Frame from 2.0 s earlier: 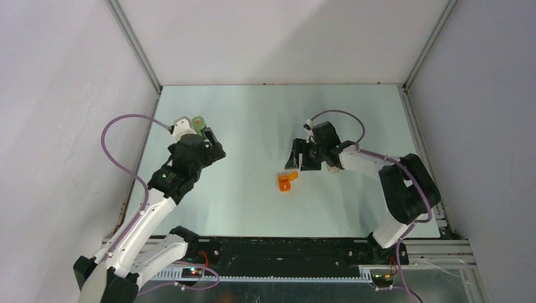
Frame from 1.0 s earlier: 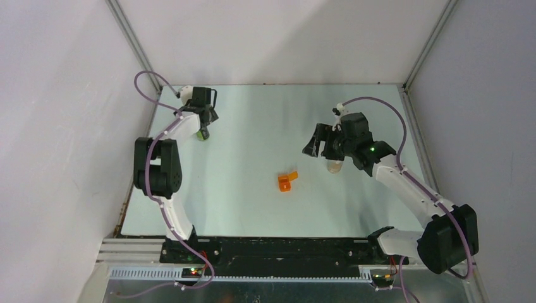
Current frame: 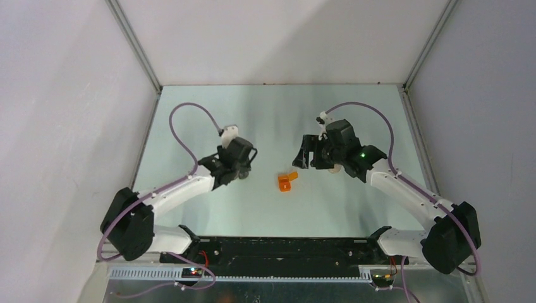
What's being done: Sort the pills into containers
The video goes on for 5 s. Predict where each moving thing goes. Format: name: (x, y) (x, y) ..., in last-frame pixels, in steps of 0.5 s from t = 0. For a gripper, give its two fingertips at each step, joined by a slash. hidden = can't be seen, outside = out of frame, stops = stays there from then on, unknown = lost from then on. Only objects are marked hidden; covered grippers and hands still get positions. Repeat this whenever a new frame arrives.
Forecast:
green pill bottle: (242, 169) (245, 177) (245, 177) (245, 177) (247, 174) (257, 169) (272, 167) (274, 170) (272, 164) (274, 161) (277, 156)
green bottle cap: hidden hidden (243, 171) hidden hidden hidden (279, 155) (279, 159) (277, 153) (280, 150) (283, 144)
robot's left gripper: (233, 163)/(244, 161) (229, 172)/(249, 168) (196, 165)/(219, 155) (178, 168)/(200, 154) (180, 171)/(202, 157) (216, 167)/(238, 163) (265, 166)/(278, 179) (277, 177)/(281, 186) (272, 168)/(278, 178) (275, 159)/(281, 169) (282, 161)/(286, 172)
robot's right gripper: (294, 163)/(310, 163) (282, 173)/(300, 170) (242, 176)/(261, 168) (241, 176)/(253, 171) (242, 173)/(253, 168) (258, 154)/(270, 149) (273, 168)/(279, 161) (274, 175)/(279, 163) (265, 157)/(278, 152) (271, 148)/(279, 145) (276, 150)/(285, 137)

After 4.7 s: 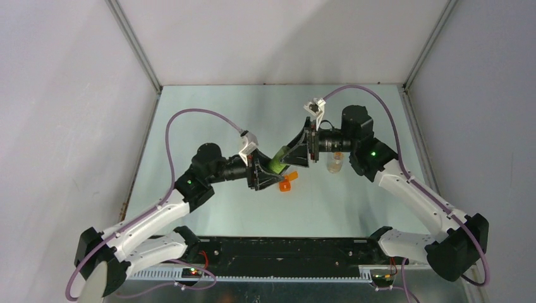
green pill bottle: (278, 162) (276, 149) (275, 146) (275, 146) (275, 147) (275, 147) (275, 147) (277, 155) (278, 157) stops
green bottle cap: (286, 151) (281, 137) (281, 133) (281, 134) (280, 135) (280, 136) (280, 136) (283, 144) (283, 146) (285, 146) (287, 147)
robot's left gripper: (280, 166)/(284, 177) (278, 153)/(284, 162) (277, 149)/(284, 158) (278, 149)/(284, 158) (284, 162)/(287, 173) (276, 153)/(283, 161) (276, 152)/(283, 160) (277, 157)/(284, 166) (279, 164)/(284, 174) (276, 157)/(283, 165) (282, 164)/(287, 175)
robot's right gripper: (279, 160)/(281, 152) (274, 140)/(287, 138) (273, 136)/(288, 137) (277, 134)/(285, 133) (284, 155)/(285, 142) (278, 139)/(292, 137) (276, 135)/(287, 136) (280, 144)/(285, 141) (280, 149)/(290, 142) (281, 140)/(288, 141) (290, 153)/(292, 148)

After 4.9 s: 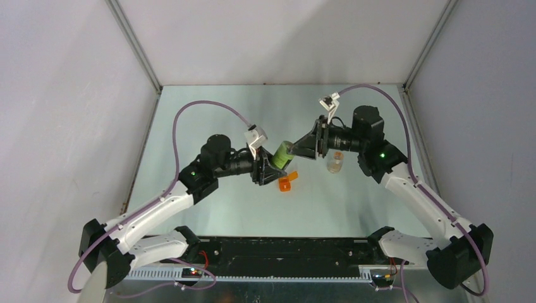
green bottle cap: (287, 147) (289, 148) (290, 149) (295, 153) (290, 147) (291, 148) (293, 152) (292, 151) (296, 157) (297, 159) (293, 157)
robot's left gripper: (281, 162)/(286, 172) (283, 164)/(288, 174) (284, 162)/(289, 173) (288, 169)/(290, 180) (285, 162)/(289, 172) (285, 162)/(289, 172) (286, 168)/(289, 179) (284, 165)/(288, 176) (289, 172)/(290, 184) (288, 171)/(289, 183) (285, 166)/(288, 177)
robot's right gripper: (288, 150)/(291, 147) (283, 146)/(295, 141) (281, 145)/(290, 144) (286, 161)/(291, 147) (282, 146)/(298, 142) (287, 149)/(294, 145) (289, 155)/(300, 141) (285, 151)/(292, 148) (292, 164)/(294, 153) (292, 165)/(293, 152) (282, 153)/(293, 147)

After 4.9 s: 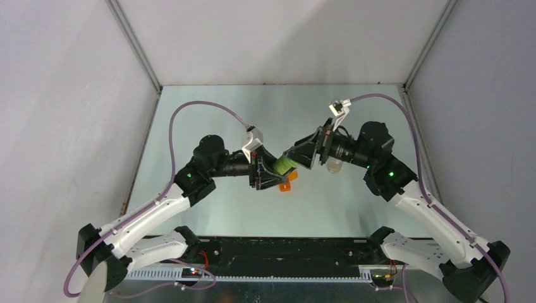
green pill bottle: (284, 166) (284, 166) (284, 164) (282, 159) (283, 162) (284, 171) (279, 167) (275, 178) hidden hidden hidden
green bottle cap: (292, 157) (295, 157) (295, 154) (292, 148) (295, 152) (307, 153) (317, 139) (318, 143) stops
robot's left gripper: (286, 167)/(288, 179) (285, 164)/(288, 175) (285, 168)/(287, 180) (282, 160)/(286, 171) (284, 165)/(287, 177) (284, 172)/(285, 184) (273, 170)/(279, 181) (263, 181)/(270, 190) stops
robot's right gripper: (284, 152)/(294, 144) (288, 153)/(294, 149) (289, 160)/(296, 141) (286, 146)/(293, 145) (293, 157)/(295, 149) (302, 158)/(304, 144) (311, 142)/(319, 136) (313, 145)/(322, 139) (316, 145)/(325, 141) stops

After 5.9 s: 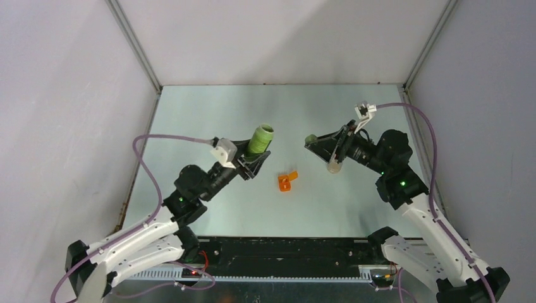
green pill bottle: (259, 143) (266, 144) (271, 150) (275, 155) (277, 158) (278, 158) (280, 155) (283, 164) (288, 174) (292, 180) (291, 173)
green bottle cap: (312, 141) (304, 129) (298, 135) (293, 142) (290, 145) (290, 145) (288, 140) (292, 151) (299, 164) (307, 172) (303, 163)
robot's left gripper: (259, 140)/(269, 150) (266, 141)/(276, 152) (277, 151)/(284, 164) (280, 154)/(286, 167) (281, 158)/(286, 171) (280, 156)/(286, 169) (284, 152)/(290, 165) (288, 167)/(292, 181) (292, 174)/(294, 188) (297, 181)/(296, 195) (296, 174)/(297, 188)
robot's right gripper: (307, 143)/(313, 139) (300, 132)/(304, 128) (289, 146)/(293, 139) (287, 148)/(291, 141) (284, 152)/(289, 144) (284, 151)/(289, 144) (282, 143)/(289, 138) (283, 164)/(288, 154) (294, 174)/(295, 161) (302, 182)/(302, 167) (294, 169)/(297, 157)

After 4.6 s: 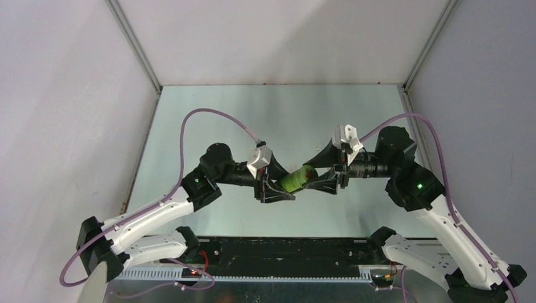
green pill bottle: (293, 181) (291, 172) (290, 166) (293, 166) (296, 171) (296, 175) (296, 177) (296, 181) stops
green bottle cap: (308, 173) (302, 162) (301, 155) (304, 155) (308, 163) (309, 169) (309, 171) (308, 175) (307, 179) stops
robot's left gripper: (297, 181)/(296, 196) (296, 172)/(297, 186) (293, 167)/(296, 180) (296, 163)/(300, 176) (298, 171)/(299, 185) (298, 176)/(298, 190) (297, 177)/(297, 192) (297, 183)/(296, 198) stops
robot's right gripper: (301, 182)/(301, 167) (293, 167)/(297, 155) (291, 158)/(298, 152) (302, 156)/(316, 145) (299, 161)/(308, 147) (299, 142)/(315, 136) (311, 182)/(315, 157) (301, 178)/(306, 157) (299, 149)/(314, 139) (303, 174)/(309, 154) (298, 156)/(312, 144)

